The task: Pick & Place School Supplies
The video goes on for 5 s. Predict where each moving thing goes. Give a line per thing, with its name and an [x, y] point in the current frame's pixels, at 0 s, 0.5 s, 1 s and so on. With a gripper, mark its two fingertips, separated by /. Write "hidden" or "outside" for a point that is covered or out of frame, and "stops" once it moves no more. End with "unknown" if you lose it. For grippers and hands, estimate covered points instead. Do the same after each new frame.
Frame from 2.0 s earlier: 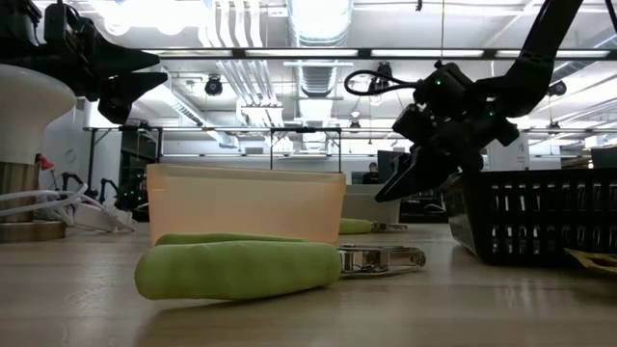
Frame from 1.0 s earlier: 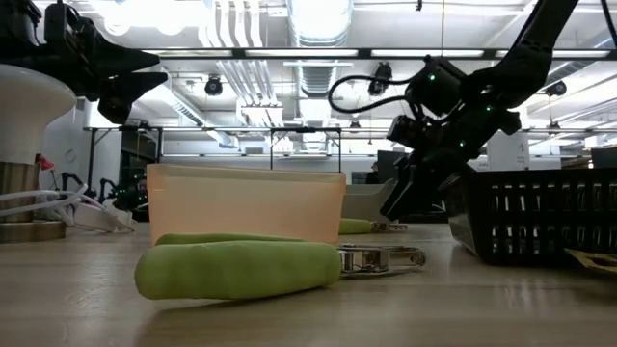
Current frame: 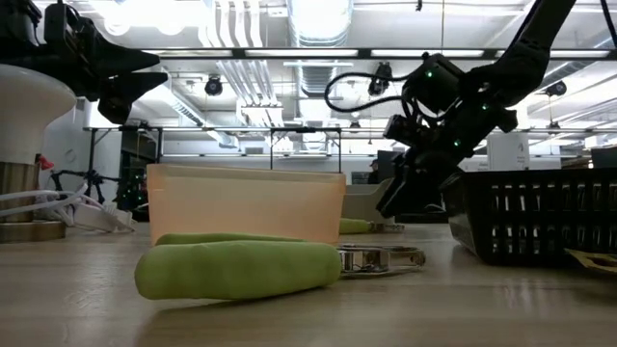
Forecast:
green-handled metal hole punch: [358, 227] [359, 227] [357, 227] [350, 224] [344, 221] [337, 204] [341, 176] [333, 214] stops
robot's right gripper: [383, 215]/[379, 210] [389, 232]/[384, 226] [387, 231]/[385, 228] [386, 230]/[385, 228] [384, 223]/[383, 221] [380, 207]/[379, 206] [381, 179]/[380, 178] [389, 146]/[388, 146] [385, 154]/[384, 155] [351, 160]/[350, 160] [337, 182]/[337, 180]

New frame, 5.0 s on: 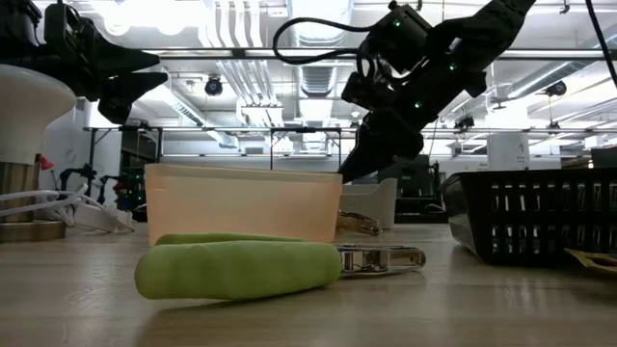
green-handled metal hole punch: [333, 214] [333, 214] [333, 214] [331, 214] [330, 214] [331, 214] [334, 215] [345, 188] [375, 120] [404, 52] [391, 24]
robot's right gripper: [337, 182]/[337, 180] [332, 191]/[334, 188] [332, 172]/[334, 172] [322, 190]/[324, 187] [322, 202]/[324, 198] [318, 209]/[321, 206] [323, 214]/[324, 212] [321, 200]/[322, 198] [328, 130]/[329, 130] [395, 38]/[392, 41] outside

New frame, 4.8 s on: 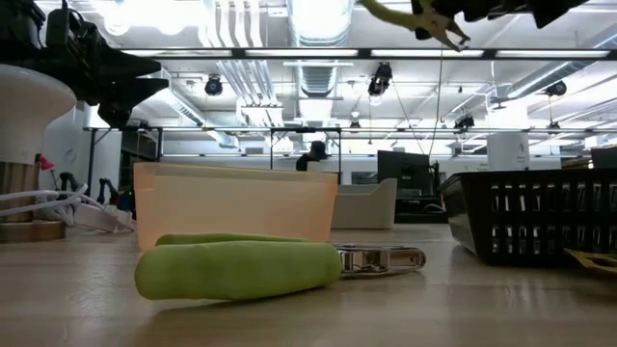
green-handled metal hole punch: [416, 16] [352, 36] [288, 105] [272, 144] [262, 168] hidden hidden hidden hidden hidden hidden
translucent orange plastic bin: [234, 206] [234, 206] [234, 206] [234, 206] [242, 206] [261, 207] [280, 207] stops
robot's right gripper: outside [351, 9]/[347, 13] [287, 94]/[284, 94] [272, 133]/[267, 132] [273, 183]/[269, 182] [307, 206]/[303, 206] [306, 207]/[300, 206] [257, 89]/[253, 91] outside outside outside

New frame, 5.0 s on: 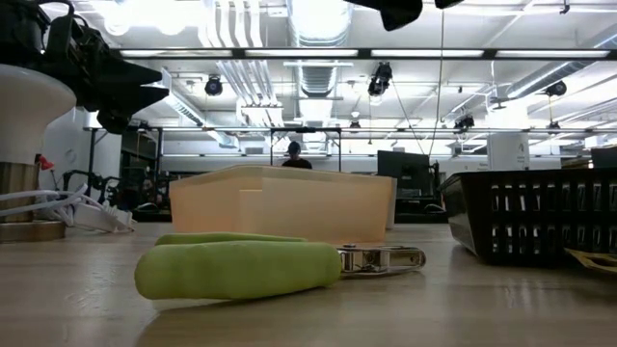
green-handled metal hole punch: [268, 265] [268, 265] [268, 265] [268, 265] [268, 265] [268, 265] [268, 265] [269, 265] [272, 263] [276, 257] [278, 113]
robot's right gripper: outside outside outside/[446, 9] [447, 11]/[403, 28] [356, 65]/[324, 76] [288, 162]/[269, 155] [292, 218]/[272, 203] [269, 267]/[253, 243] [279, 285]/[264, 266] [273, 279]/[269, 274] [223, 123]/[221, 124]

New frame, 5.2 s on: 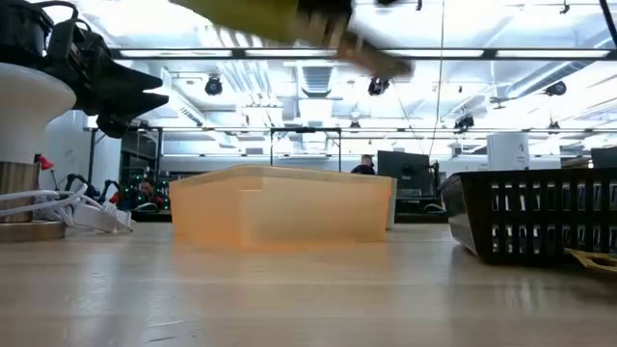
green-handled metal hole punch: [280, 19] [313, 0] [316, 120] hidden hidden hidden hidden hidden hidden hidden hidden
robot's right gripper: outside outside [295, 113]/[295, 115] [263, 171]/[264, 173] [258, 196]/[259, 197] [258, 196]/[260, 197] [259, 29]/[260, 39] outside [423, 17]/[419, 27] [475, 24]/[466, 37] outside

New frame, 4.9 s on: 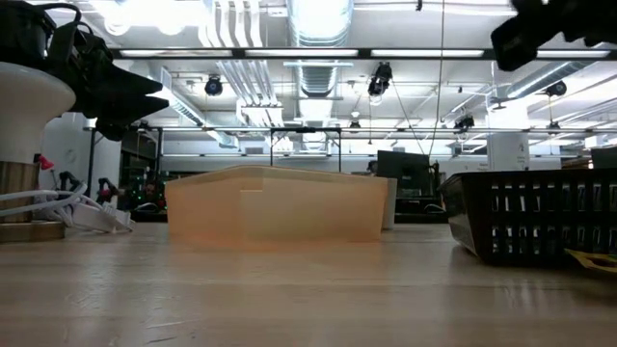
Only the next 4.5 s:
robot's right gripper: outside/[513, 0] outside [539, 130]/[518, 141] [482, 170]/[468, 175] [449, 165]/[444, 170] [529, 21]/[505, 37] [588, 37]/[551, 60] outside outside outside

